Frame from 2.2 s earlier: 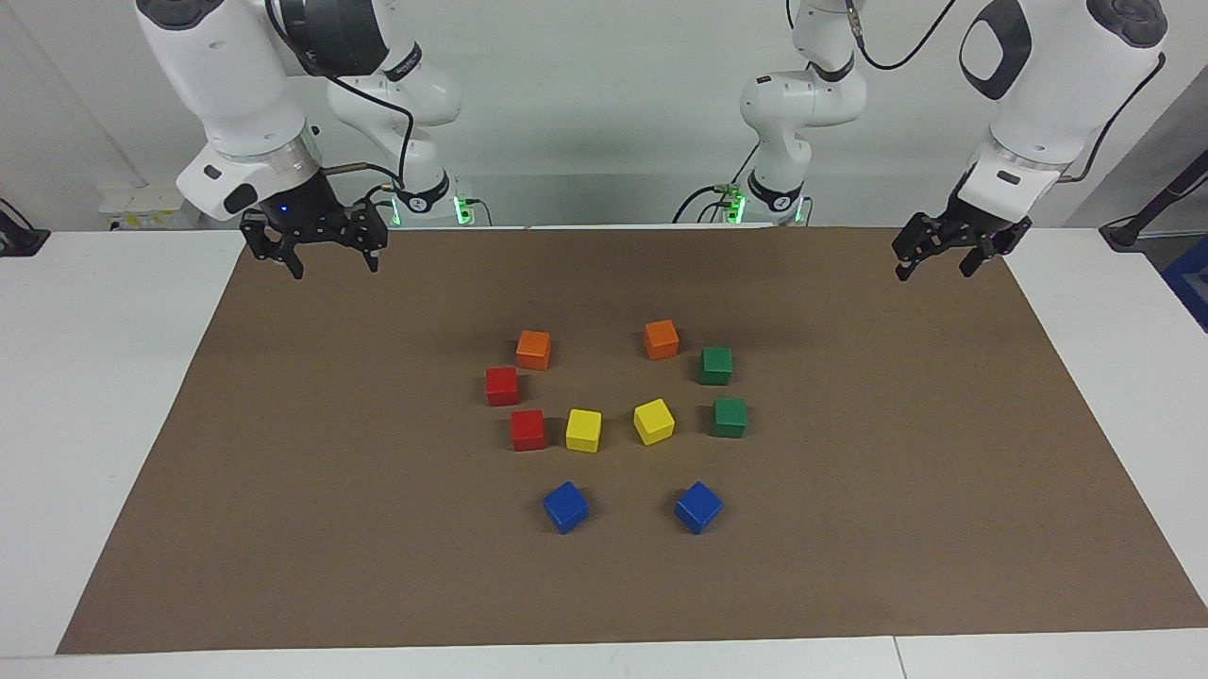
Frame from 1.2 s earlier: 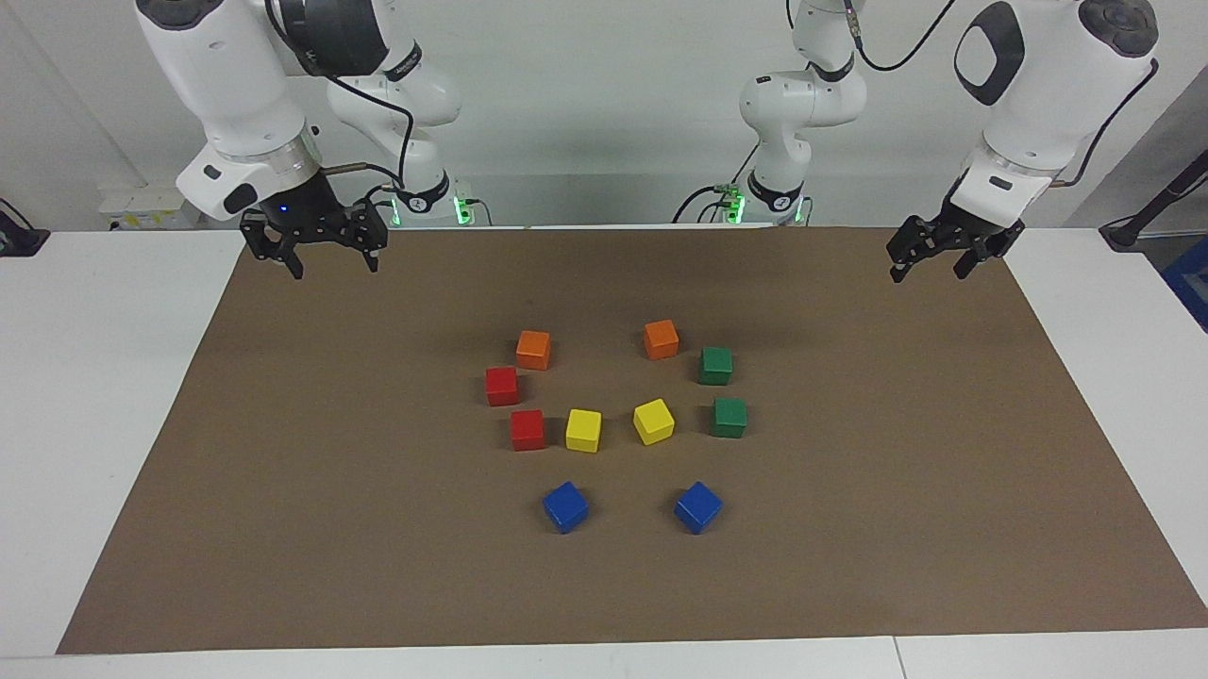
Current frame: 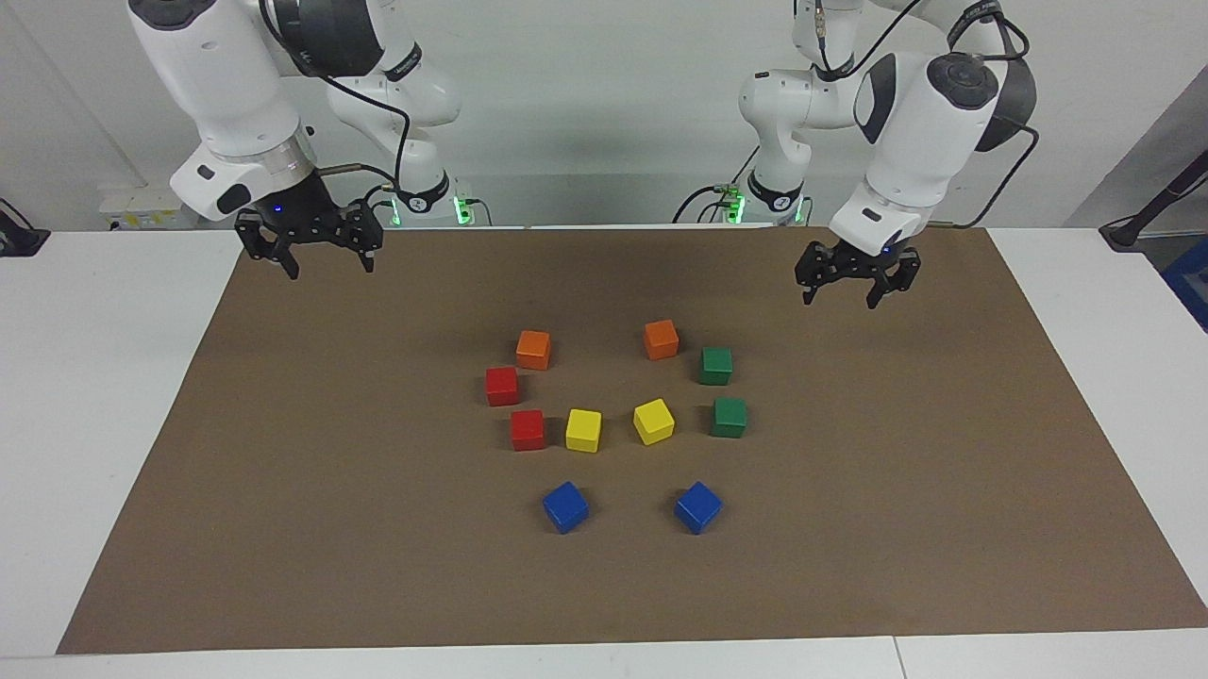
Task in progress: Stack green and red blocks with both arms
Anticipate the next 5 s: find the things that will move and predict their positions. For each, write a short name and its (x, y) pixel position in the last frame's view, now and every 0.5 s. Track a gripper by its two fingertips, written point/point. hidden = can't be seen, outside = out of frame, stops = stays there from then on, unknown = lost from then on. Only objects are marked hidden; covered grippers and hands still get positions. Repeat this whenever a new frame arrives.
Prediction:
red block: (502, 387) (502, 387) (502, 387) (502, 387) (502, 387) (502, 387) (500, 388) (454, 404) (382, 434) (364, 442) (354, 437)
green block: (715, 366) (715, 366) (715, 366) (715, 366) (715, 366) (715, 366) (721, 364) (791, 338) (915, 299) (944, 308) (924, 330)
robot's left gripper: (808, 301)/(867, 305) (753, 332)/(807, 340) (715, 354)/(766, 364) (696, 360)/(746, 370) (691, 366)/(739, 377) (688, 365)/(733, 375) (699, 367)/(727, 373) (753, 352)/(782, 355) (905, 295)/(935, 297) (916, 315)/(944, 317) (901, 337)/(927, 339)
robot's right gripper: (297, 273)/(367, 267) (340, 294)/(409, 286) (435, 337)/(497, 331) (444, 373)/(502, 368) (469, 393)/(525, 389) (474, 405)/(527, 400) (474, 399)/(525, 395) (456, 403)/(488, 400) (349, 445)/(385, 440) (342, 451)/(376, 447) (335, 450)/(368, 444)

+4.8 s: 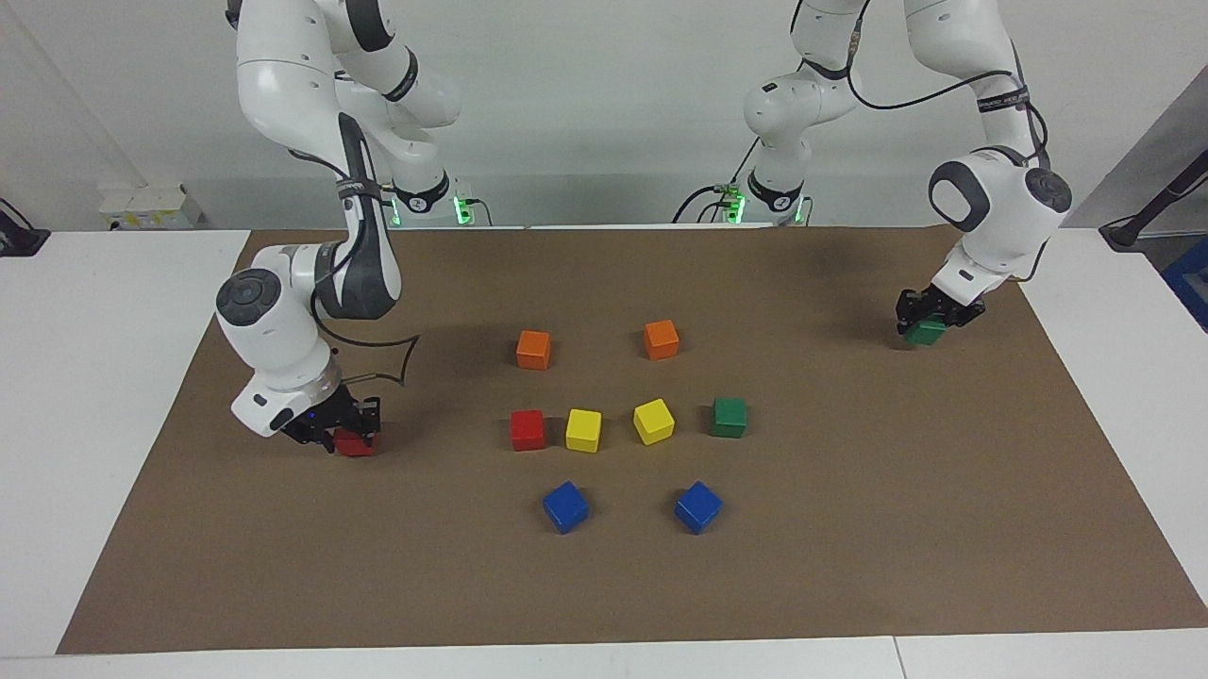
red block: (528, 430) (528, 430) (528, 430) (528, 430) (528, 430) (528, 430) (528, 430) (484, 429) (373, 425) (338, 435) (342, 431)
robot's left gripper: (903, 332)/(929, 335) (900, 342)/(926, 344) (901, 346)/(927, 346) (901, 348)/(927, 348) (900, 346)/(945, 347) (880, 349)/(933, 349) (761, 372)/(816, 376) (719, 400)/(772, 407) (706, 409)/(758, 418) (704, 413)/(754, 423) (712, 417)/(742, 423)
robot's right gripper: (334, 448)/(367, 443) (333, 451)/(373, 445) (333, 419)/(395, 411) (477, 404)/(537, 401) (490, 436)/(548, 436) (498, 443)/(553, 445) (500, 443)/(554, 443) (509, 439)/(540, 439) (364, 429)/(401, 425) (313, 448)/(349, 445) (332, 443)/(366, 440)

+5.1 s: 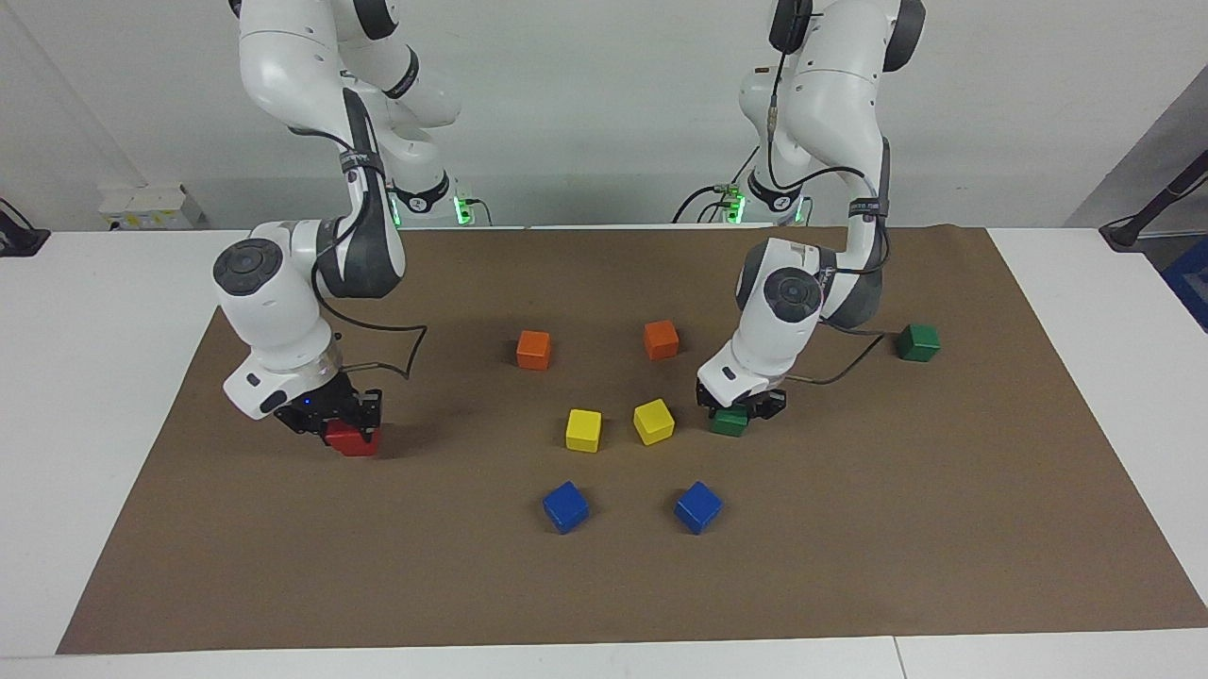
green block: (730, 417) (800, 389) (926, 327) (958, 322) (942, 329) stops
robot's left gripper: (713, 416)/(742, 422) (777, 389)/(808, 392) (904, 319)/(936, 323) (936, 320)/(965, 324) (922, 327)/(951, 330) (920, 333)/(948, 335) (923, 334)/(951, 336) (922, 334)/(950, 336) (919, 332)/(958, 335) (935, 309)/(986, 311) (943, 272)/(996, 265)
robot's right gripper: (331, 441)/(365, 438) (318, 436)/(352, 434) (323, 436)/(356, 436) (329, 434)/(362, 434) (329, 434)/(362, 434) (317, 431)/(371, 431) (310, 423)/(369, 422) (305, 334)/(374, 330) (288, 251)/(359, 250) (281, 246)/(352, 245) (286, 256)/(356, 255)

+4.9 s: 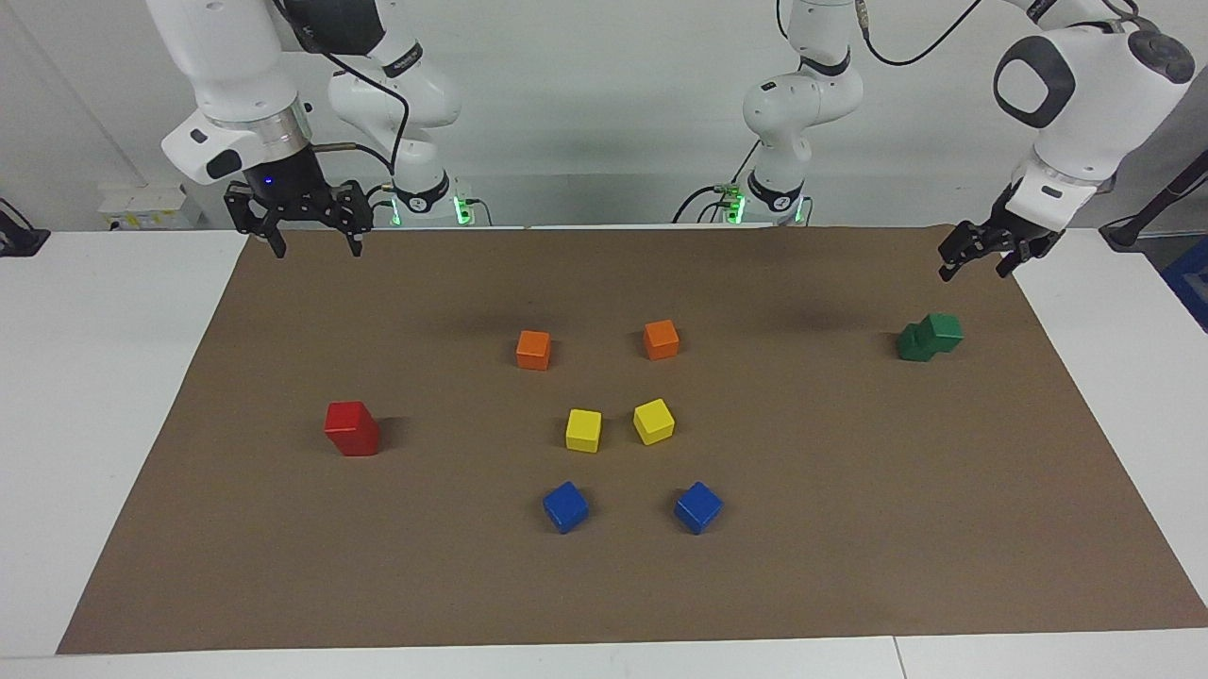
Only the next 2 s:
robot's left gripper: (948, 276)/(1001, 272) (938, 248)/(993, 241) (912, 248)/(969, 244) (918, 248)/(977, 245) (919, 254)/(978, 250)

